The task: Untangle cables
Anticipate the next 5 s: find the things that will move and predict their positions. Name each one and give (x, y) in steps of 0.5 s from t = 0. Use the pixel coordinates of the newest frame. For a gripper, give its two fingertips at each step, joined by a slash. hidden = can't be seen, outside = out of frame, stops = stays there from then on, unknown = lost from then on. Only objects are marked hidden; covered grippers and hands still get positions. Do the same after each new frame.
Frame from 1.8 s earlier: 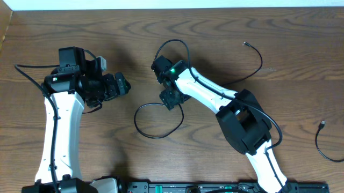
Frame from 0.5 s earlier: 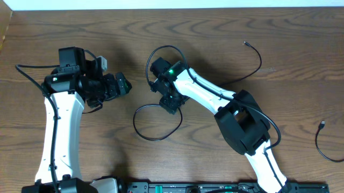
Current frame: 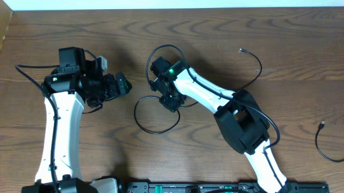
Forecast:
black USB cable: (192, 101) (209, 90) (244, 71) (285, 62) (304, 72) (303, 81) (305, 82) (310, 82) (314, 82) (314, 82) (311, 83)
robot's left gripper: (109, 95)/(130, 86) (109, 95)/(130, 86) (109, 96)/(131, 87) (109, 96)/(131, 87) (112, 96)/(133, 87) (125, 96)/(145, 89) (134, 97)/(155, 92) (139, 98)/(160, 94) (140, 98)/(161, 94) stops
robot's right gripper: (173, 106)/(173, 106) (193, 89)/(193, 89) (248, 41)/(248, 41) (337, 33)/(337, 33) outside outside outside outside outside outside outside

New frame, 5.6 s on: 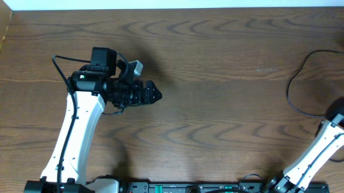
black USB cable: (308, 84) (308, 84) (308, 84) (308, 84) (309, 84) (317, 82) (330, 71) (336, 59) (330, 40) (321, 39) (325, 51)
robot's right gripper: outside (326, 49)/outside (276, 49)/(302, 56) (285, 68)/(310, 75) (296, 77)/(302, 79) (316, 78)/(316, 78) outside outside outside outside outside

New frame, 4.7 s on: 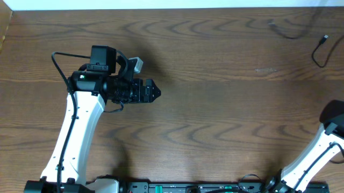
black USB cable: (318, 41) (329, 57) (333, 68) (332, 69) (327, 73) stops
robot's left gripper: (139, 94)/(160, 93) (145, 94)/(165, 95) (149, 94)/(169, 97) (149, 94)/(170, 97) (154, 93)/(175, 98) (155, 90)/(175, 95) (152, 91)/(173, 97) (136, 84)/(161, 89) (121, 92)/(148, 94) (119, 114)/(144, 114) (119, 116)/(144, 118)
robot's right gripper: outside outside outside outside outside outside outside (313, 78)/(343, 96) (280, 93)/(312, 102) (273, 104)/(306, 113) (267, 110)/(300, 116)

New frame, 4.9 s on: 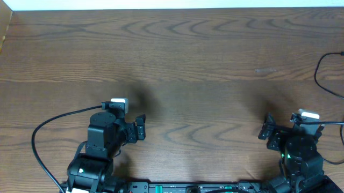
robot's left gripper: (119, 115)/(144, 117) (120, 117)/(146, 119) (123, 117)/(149, 121) (123, 118)/(149, 122) (115, 122)/(142, 126) (109, 122)/(137, 125) (108, 123)/(136, 125) (108, 123)/(136, 125) (108, 123)/(136, 125) (108, 123)/(136, 125) (93, 120)/(124, 119)
robot's right gripper: (267, 113)/(300, 120) (266, 105)/(301, 107) (261, 102)/(294, 100) (261, 104)/(293, 101) (269, 105)/(301, 106) (268, 107)/(300, 108) (265, 118)/(296, 120) (264, 123)/(295, 125) stops

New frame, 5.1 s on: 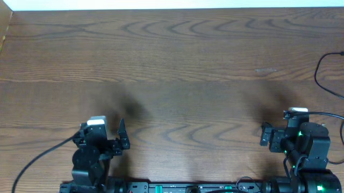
robot's left gripper: (92, 122)/(123, 121) (94, 125)/(123, 123) (98, 113)/(126, 111) (97, 110)/(125, 108) (93, 111)/(121, 108) (90, 112)/(118, 108) stops
robot's right gripper: (264, 123)/(295, 125) (264, 123)/(295, 125) (264, 123)/(295, 125) (264, 123)/(295, 125) (264, 123)/(295, 125) (264, 123)/(295, 125) (264, 123)/(295, 125) (265, 123)/(297, 125) (260, 115)/(290, 115) (261, 110)/(291, 111) (263, 108)/(295, 109)

